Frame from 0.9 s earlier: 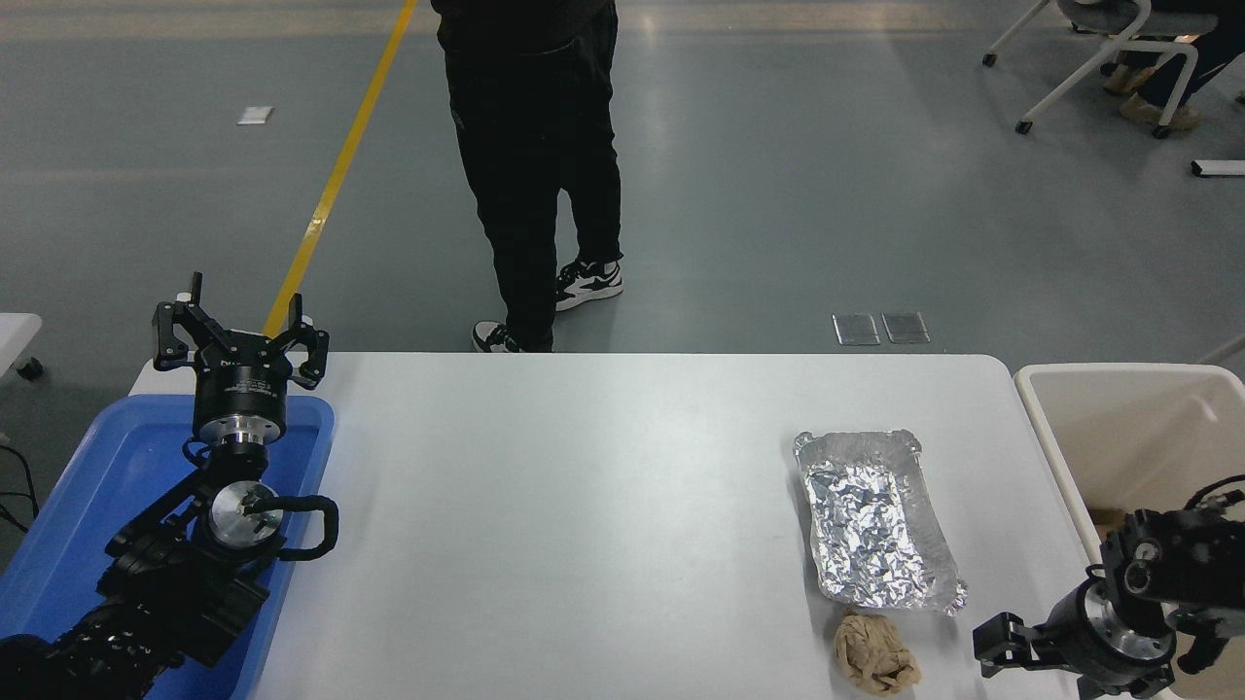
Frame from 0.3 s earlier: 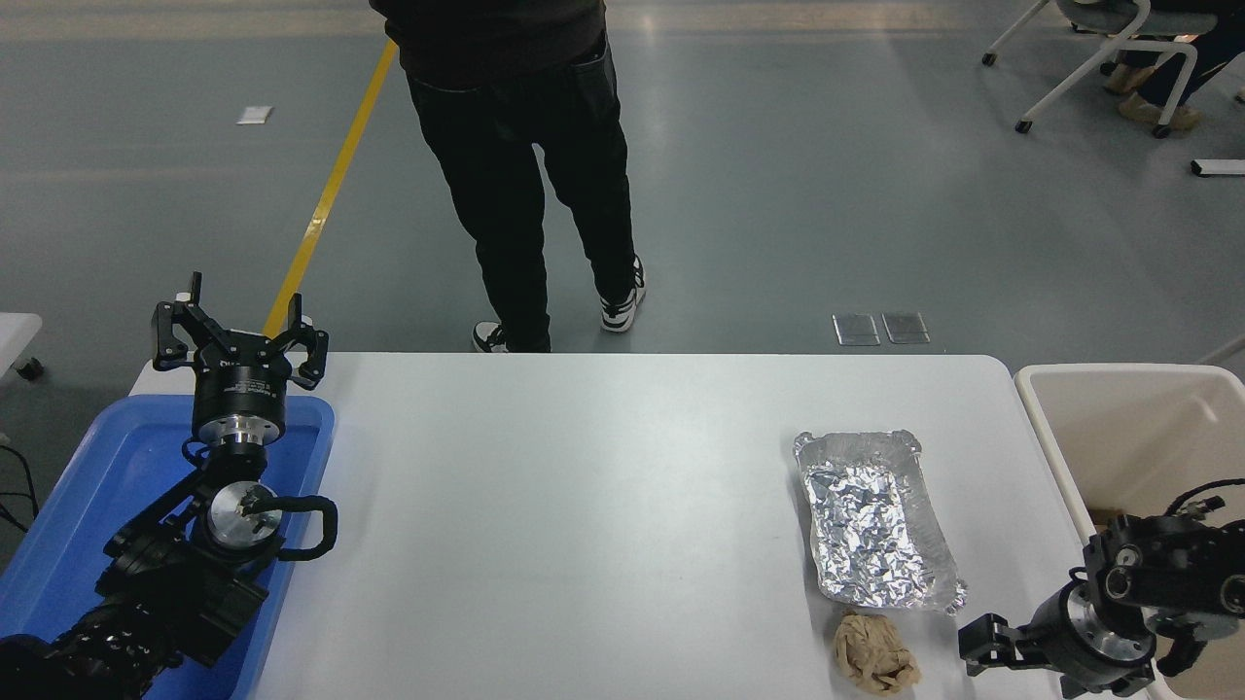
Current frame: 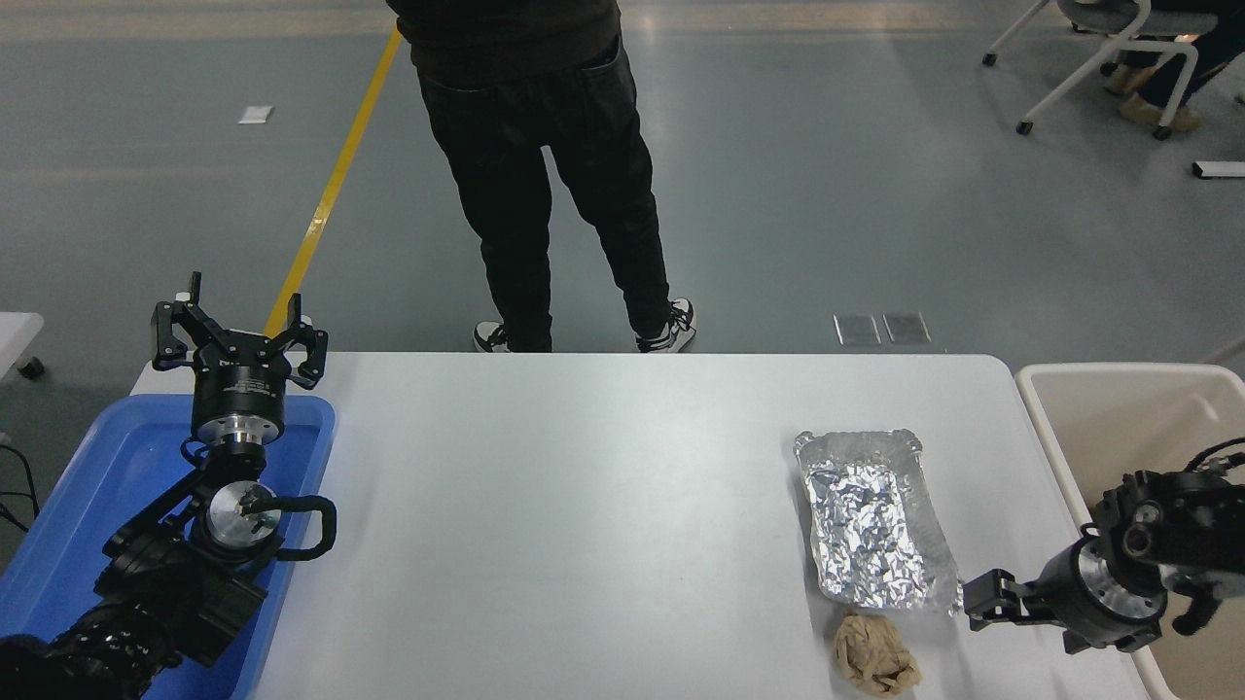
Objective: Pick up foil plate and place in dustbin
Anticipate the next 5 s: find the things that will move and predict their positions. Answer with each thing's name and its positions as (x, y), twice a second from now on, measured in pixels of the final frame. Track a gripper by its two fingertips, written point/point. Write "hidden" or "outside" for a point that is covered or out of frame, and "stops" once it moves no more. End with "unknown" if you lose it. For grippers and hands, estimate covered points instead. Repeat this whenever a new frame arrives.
crinkled silver foil plate: (873, 521) (873, 521) (873, 521) (873, 521) (873, 521) (873, 521) (879, 521) (902, 492) (952, 398) (1001, 324) (1110, 285)
right gripper: (965, 589)/(973, 624) (1004, 419)/(1010, 454) (941, 315)/(952, 352) (874, 324)/(892, 361) (870, 399)/(888, 429) (881, 453)/(895, 475) (895, 498)/(903, 518) (913, 485)/(917, 502) (980, 367)/(987, 386) (1046, 268)/(1056, 294) (1086, 226)/(1099, 261)

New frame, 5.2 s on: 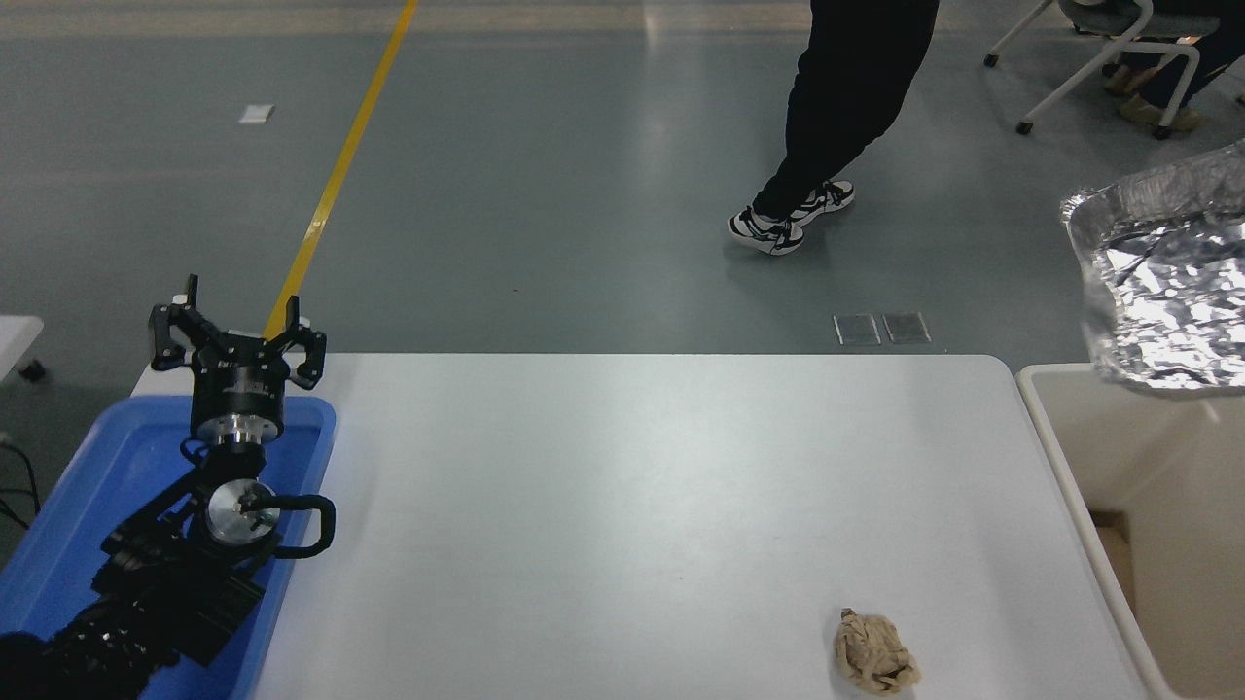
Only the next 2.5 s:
crinkled silver foil plate: (1198, 270) (1243, 376) (1241, 482) (1204, 513) hidden hidden
right gripper: outside outside outside (1231, 494)/(1225, 512) (1175, 428)/(1174, 453) (1099, 344)/(1109, 375)

